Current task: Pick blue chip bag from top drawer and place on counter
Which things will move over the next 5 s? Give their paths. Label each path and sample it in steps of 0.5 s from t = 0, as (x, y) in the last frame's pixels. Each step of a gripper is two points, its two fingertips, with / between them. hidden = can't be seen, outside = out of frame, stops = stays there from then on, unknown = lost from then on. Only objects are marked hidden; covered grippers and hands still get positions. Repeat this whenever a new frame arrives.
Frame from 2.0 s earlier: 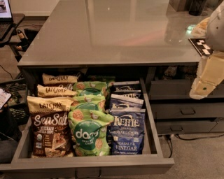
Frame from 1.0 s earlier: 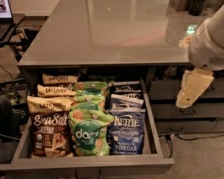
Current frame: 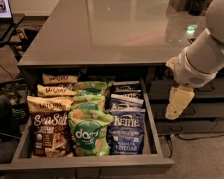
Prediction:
robot gripper: (170, 117)/(168, 64) (159, 123)/(156, 71) (147, 129)/(145, 78) (136, 132)/(135, 83) (128, 131)/(128, 85) (123, 134)/(125, 91) (120, 135)/(122, 94) (121, 130)/(122, 99) (122, 130)/(123, 100) (123, 131)/(124, 101) (124, 133)/(125, 102)

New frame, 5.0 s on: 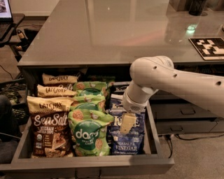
blue Kettle chip bag: (127, 132) (127, 133) (127, 134) (126, 135) (128, 132) (131, 126) (133, 116) (134, 110) (134, 96) (134, 77) (133, 72)
blue Kettle chip bag: (124, 121) (124, 121) (124, 121) (124, 121) (124, 122) (124, 123) (125, 126) stops
robot gripper: (124, 133)/(125, 102) (125, 129)/(125, 108) (126, 124)/(126, 113) (127, 122)/(126, 118) (129, 120)/(129, 116) (132, 114)/(132, 110) (135, 105)/(134, 101) (135, 99)/(134, 95) (135, 84)/(135, 80) (136, 64)/(135, 61) (134, 58)/(134, 55)

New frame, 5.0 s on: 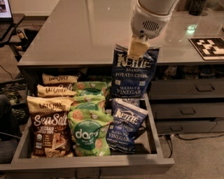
blue Kettle chip bag: (133, 72) (127, 58) (121, 43) (119, 33) (119, 31) (113, 29) (107, 27) (104, 30) (104, 35) (102, 37) (102, 38)
robot gripper: (134, 58)/(134, 55) (127, 43)/(127, 40) (122, 28)/(122, 25) (119, 17)/(119, 15) (118, 15)/(118, 13) (112, 13)/(112, 11) (106, 11)/(106, 9) (103, 16)/(103, 14) (100, 23)/(100, 21) (97, 26)/(97, 23) (95, 27)/(96, 24)

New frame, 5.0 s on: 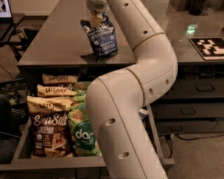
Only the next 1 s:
blue Kettle chip bag: (102, 38) (101, 40) (100, 45)
robot gripper: (95, 27)/(96, 24) (95, 29)/(96, 21) (96, 38)/(96, 17)

